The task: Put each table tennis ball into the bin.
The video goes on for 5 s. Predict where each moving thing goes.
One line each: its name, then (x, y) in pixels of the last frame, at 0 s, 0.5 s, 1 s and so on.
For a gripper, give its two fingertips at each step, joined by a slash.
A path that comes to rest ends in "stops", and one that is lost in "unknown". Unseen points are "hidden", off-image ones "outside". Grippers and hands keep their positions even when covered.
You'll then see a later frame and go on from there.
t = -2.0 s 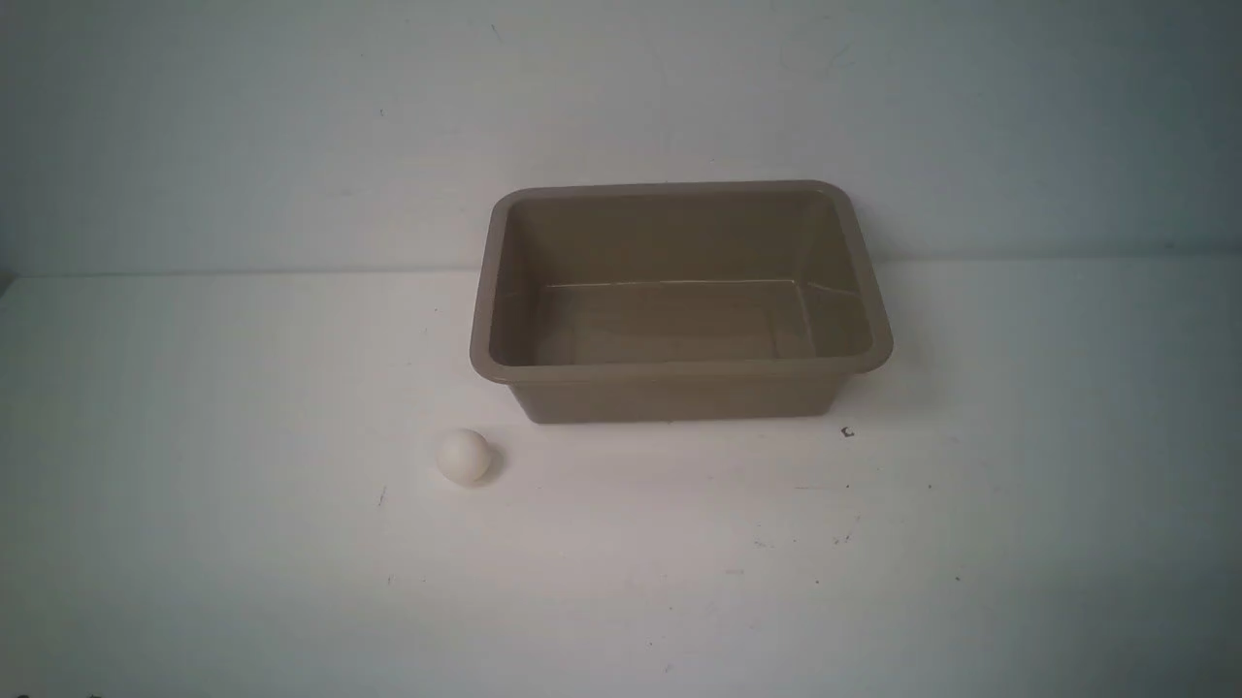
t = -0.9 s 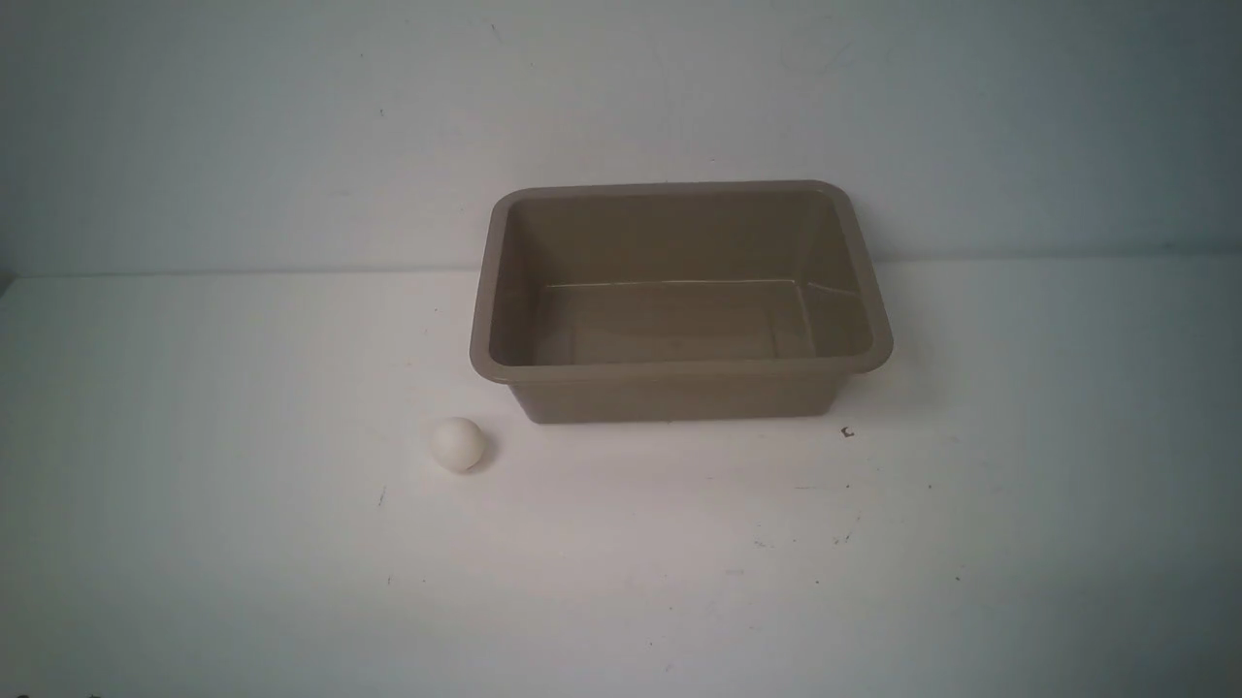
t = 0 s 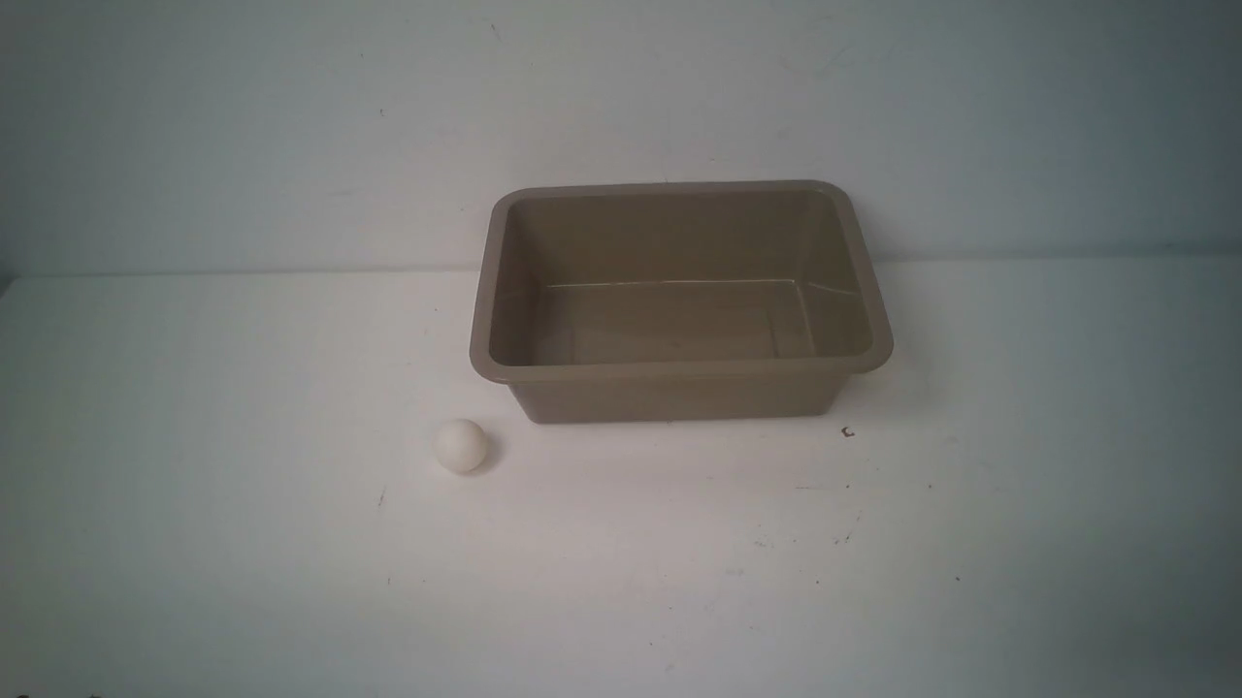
robot's left gripper: outside outside outside outside (113, 682)/(148, 670) (117, 646)/(130, 625) (167, 664)/(195, 652) (167, 610)/(241, 638) (89, 501)/(172, 546) (231, 364)/(294, 401) (359, 349)/(405, 385)
robot's right gripper: outside outside outside outside outside outside outside outside outside (1209, 462)/outside (1177, 412)/outside

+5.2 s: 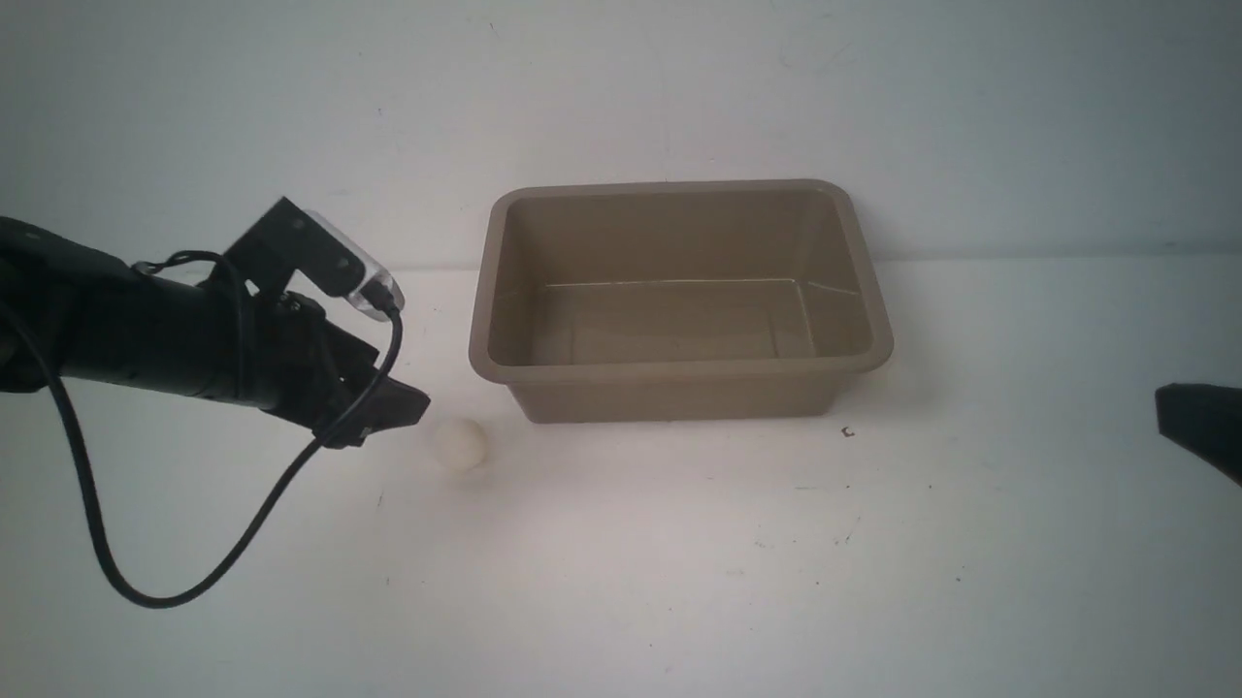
white table tennis ball: (462, 444) hidden hidden hidden (584, 289) (613, 302) (661, 325) (708, 347) (706, 352) (685, 355) (655, 347)
robot's left gripper: (381, 366)/(421, 405) (457, 410)/(493, 449) (451, 408)/(475, 433) (424, 234)/(453, 265) (569, 223)/(595, 250) (514, 126)/(576, 163) (461, 149)/(519, 188) (462, 156)/(519, 197) stops
robot's right gripper: (1177, 407)/outside (1176, 409)/outside (1176, 408)/outside (1176, 406)/outside (1177, 399)/outside (1133, 399)/(1211, 358) (1081, 306)/(1133, 273) (1012, 296)/(1041, 274) (956, 377)/(982, 343) (880, 370)/(904, 327) (875, 376)/(898, 331)

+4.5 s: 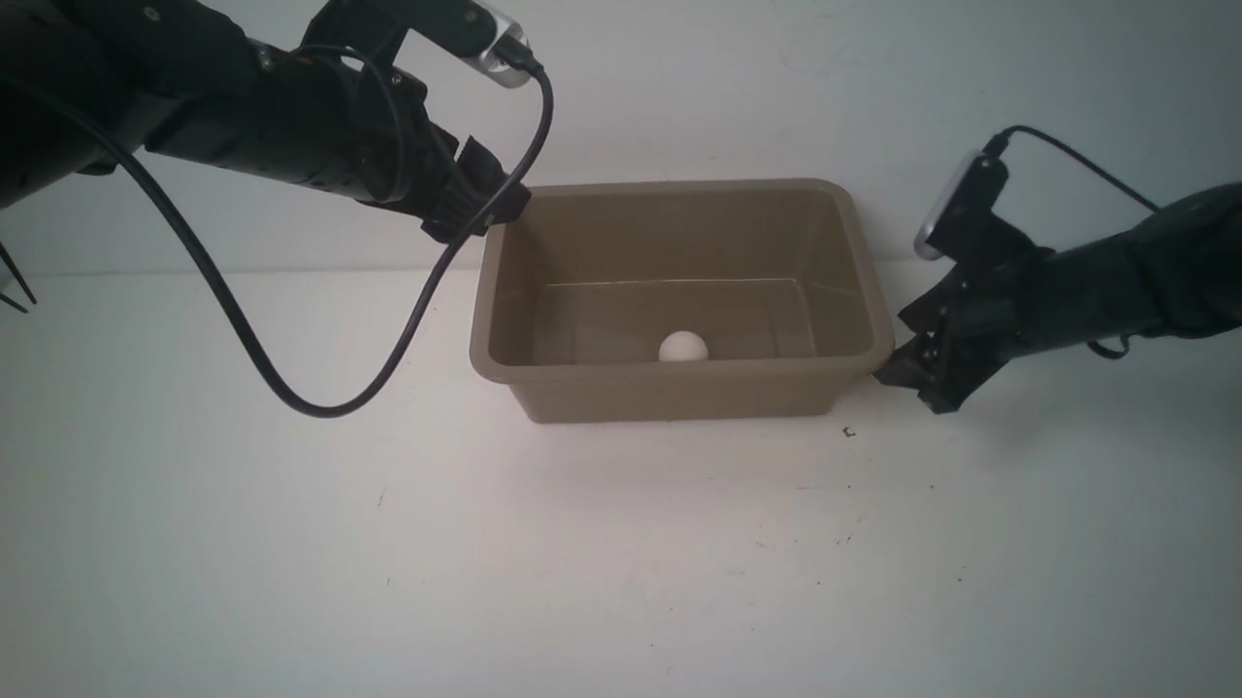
white table tennis ball: (683, 355) (653, 346) (633, 338) (625, 332) (627, 333) (629, 334) (631, 334) (638, 333) (649, 333) (663, 339) (677, 347)
white table tennis ball: hidden hidden hidden (946, 242) (815, 261) (792, 271) (786, 279) (785, 276) (798, 280) (813, 283) (817, 283)
robot's left gripper: (463, 159)/(520, 199) (460, 161)/(516, 202) (460, 161)/(516, 203) (457, 156)/(514, 198) (423, 156)/(478, 203) (201, 163)/(264, 195) (379, 257)/(412, 299) (453, 261)/(484, 305) (492, 283)/(521, 325) (509, 298)/(529, 325) (508, 198)/(527, 228)
robot's right gripper: (875, 372)/(899, 329) (874, 375)/(898, 330) (858, 366)/(882, 326) (934, 237)/(963, 206) (784, 274)/(806, 239) (880, 110)/(949, 49) (947, 48)/outside (947, 67)/(1014, 3) (949, 82)/(1013, 16) stops

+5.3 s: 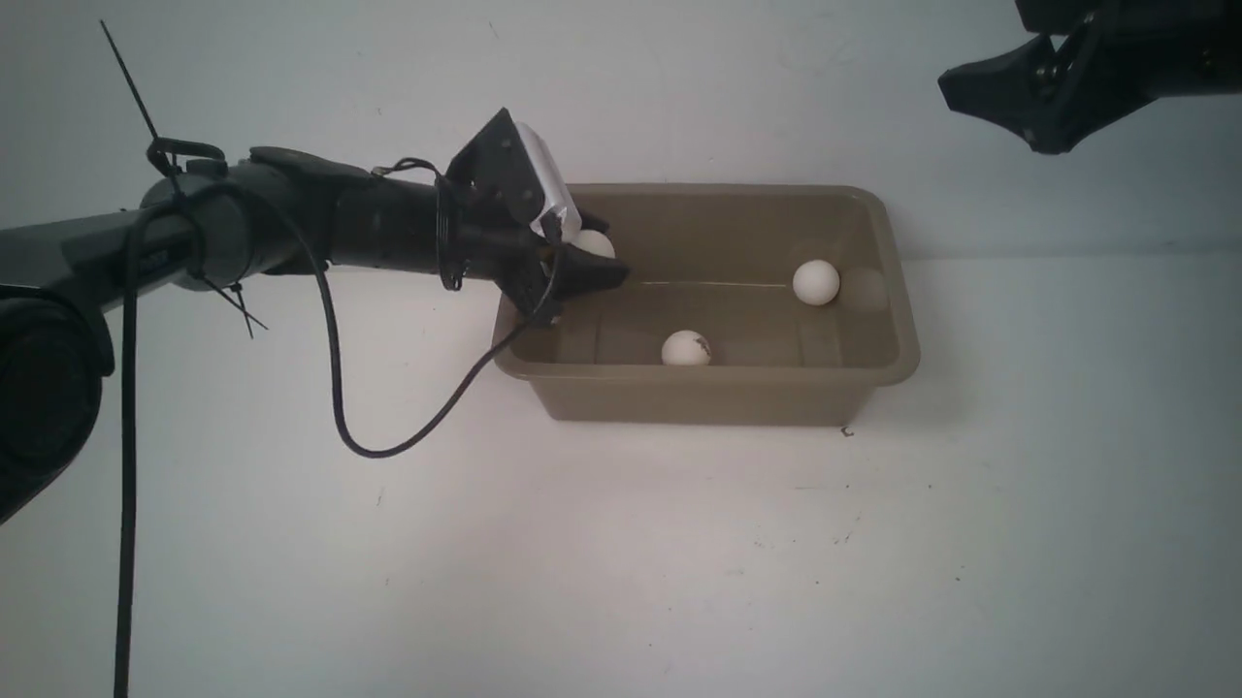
white table tennis ball: (590, 254) (583, 314) (584, 333) stops
robot's left gripper: (608, 239)/(624, 272) (490, 74)/(538, 109) outside/(499, 30) outside/(516, 27) (489, 8)/(530, 33) (488, 7)/(529, 32) outside outside outside outside/(34, 574) outside/(106, 696)
robot's right gripper: (952, 84)/(1016, 16) outside outside (1195, 507)/outside outside outside outside stops

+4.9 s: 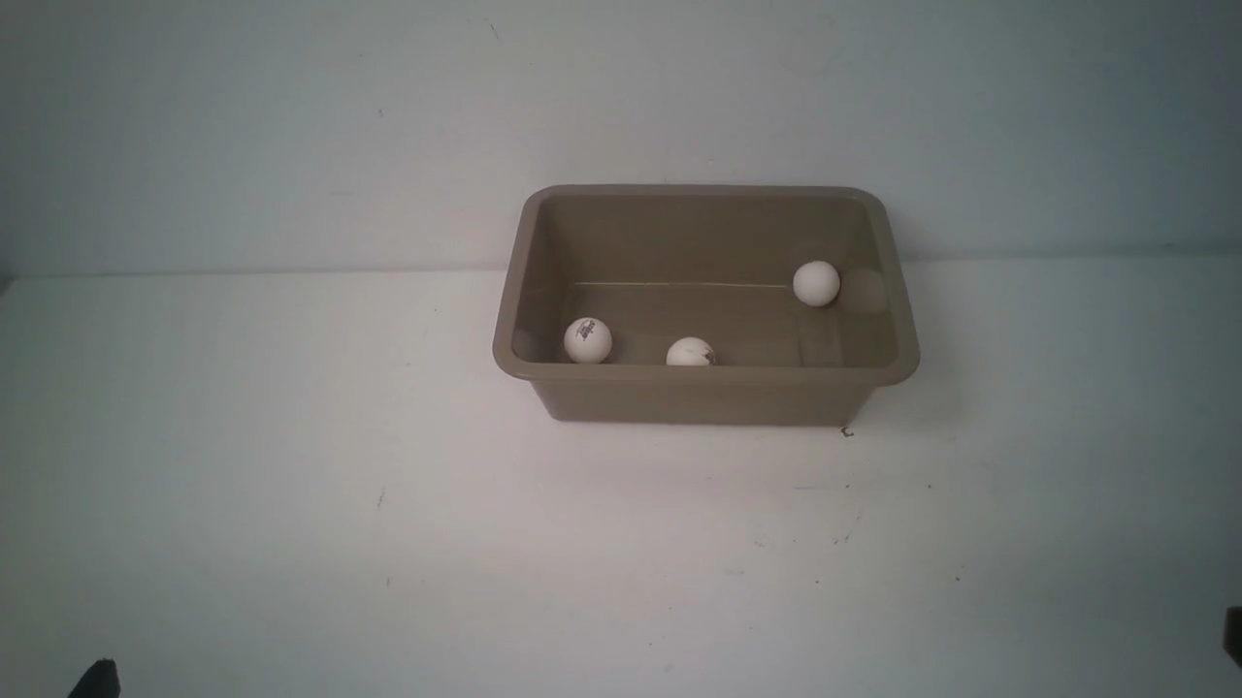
robot's left gripper: outside/(101, 681) outside stops
robot's right gripper: outside outside outside (1232, 643)/outside outside (1228, 655)/outside outside stops

